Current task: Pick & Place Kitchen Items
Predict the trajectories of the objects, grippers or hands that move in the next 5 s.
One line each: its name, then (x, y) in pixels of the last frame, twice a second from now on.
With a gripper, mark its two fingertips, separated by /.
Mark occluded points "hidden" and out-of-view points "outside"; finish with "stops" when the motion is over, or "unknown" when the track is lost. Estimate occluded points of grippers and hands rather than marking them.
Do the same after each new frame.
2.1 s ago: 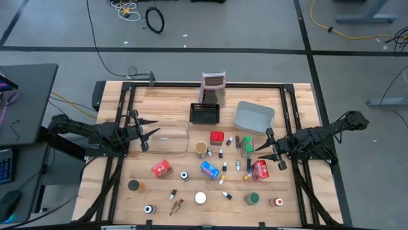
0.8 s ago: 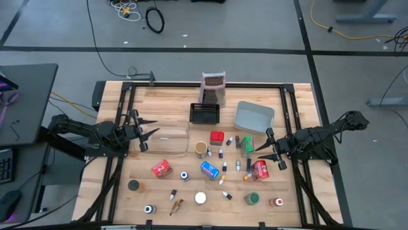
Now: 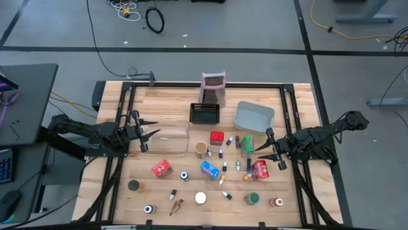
robot's left gripper: (158, 123)/(160, 130) (158, 123)/(160, 130) (158, 129)/(158, 136) (155, 130)/(154, 137) (151, 130)/(150, 137) (153, 127)/(153, 135) (161, 117)/(162, 125) (163, 115)/(165, 122) stops
robot's right gripper: (257, 158)/(255, 151) (257, 158)/(255, 151) (257, 158)/(255, 151) (257, 158)/(255, 151) (255, 150)/(254, 143) (265, 134)/(265, 127) (275, 127)/(276, 118) (234, 130)/(237, 118) (214, 135)/(217, 123) (216, 137)/(219, 125) (217, 143)/(219, 132)

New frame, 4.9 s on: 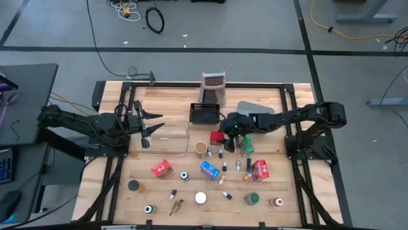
red-lidded spice container: (217, 138) (217, 136) (216, 132) (208, 123) (204, 124) (206, 125) (206, 125) (207, 125) (198, 120) (184, 122) (179, 128)
robot's left gripper: (164, 116)/(165, 123) (164, 116)/(165, 123) (164, 116)/(165, 123) (168, 118)/(169, 126) (187, 115)/(189, 128) (204, 118)/(205, 131) (205, 118)/(206, 129) (205, 119)/(206, 129) (196, 114)/(198, 124) (177, 112)/(179, 122) (176, 125)/(177, 135)
robot's right gripper: (217, 143)/(219, 132) (218, 140)/(218, 130) (217, 136)/(217, 126) (209, 128)/(209, 117) (208, 129)/(207, 119) (209, 131)/(209, 121) (209, 131)/(209, 120) (209, 131)/(209, 120) (209, 126)/(210, 113) stops

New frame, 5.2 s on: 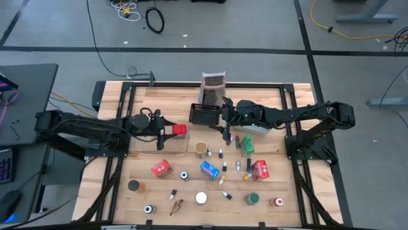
gold-lidded jar: (201, 149) (201, 149) (201, 149) (201, 149) (201, 149) (201, 149) (201, 149) (203, 148) (201, 147) (198, 142) (195, 137)
robot's left gripper: (176, 125)/(177, 134) (177, 125)/(179, 134) (176, 122)/(179, 131) (176, 119)/(178, 131) (180, 140)/(177, 152) (191, 142)/(188, 155) (202, 142)/(199, 154) (208, 141)/(205, 153) (207, 139)/(204, 152) (205, 141)/(202, 153) (203, 135)/(202, 147)

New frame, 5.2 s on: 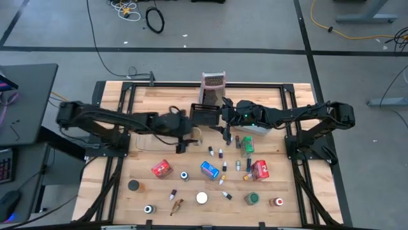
gold-lidded jar: (194, 135) (178, 131) (162, 127) (156, 125) (155, 124) (154, 124) (154, 124) (153, 124) hidden hidden hidden
robot's left gripper: (197, 128)/(197, 140) (163, 110)/(167, 122) (158, 119)/(164, 129) (156, 118)/(163, 128) (159, 114)/(165, 125) (154, 117)/(161, 127) (153, 116)/(161, 126) (162, 113)/(168, 126) (174, 124)/(175, 139) (173, 121)/(175, 136) (173, 121)/(175, 135)
robot's right gripper: (209, 127)/(211, 114) (209, 127)/(211, 114) (209, 127)/(211, 114) (209, 127)/(211, 114) (209, 127)/(211, 114) (209, 127)/(211, 114) (209, 127)/(211, 114) (209, 127)/(211, 114) (210, 140)/(206, 127) (218, 179)/(207, 165) (221, 195)/(211, 182)

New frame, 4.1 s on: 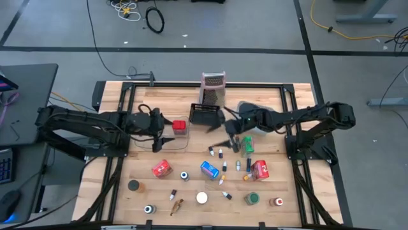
green-lidded jar: (252, 199) (252, 199) (252, 199) (253, 199) (253, 199) (254, 199) (254, 199) (254, 199) (243, 189) (224, 171) (202, 148)
robot's right gripper: (212, 148)/(206, 134) (216, 183)/(205, 169) (229, 198)/(218, 185) (250, 203)/(238, 193) (254, 206)/(242, 195) (255, 207)/(243, 196) (259, 212)/(247, 201) (257, 209)/(245, 198) (248, 201)/(241, 193) (225, 170)/(223, 159) (210, 114)/(214, 105)

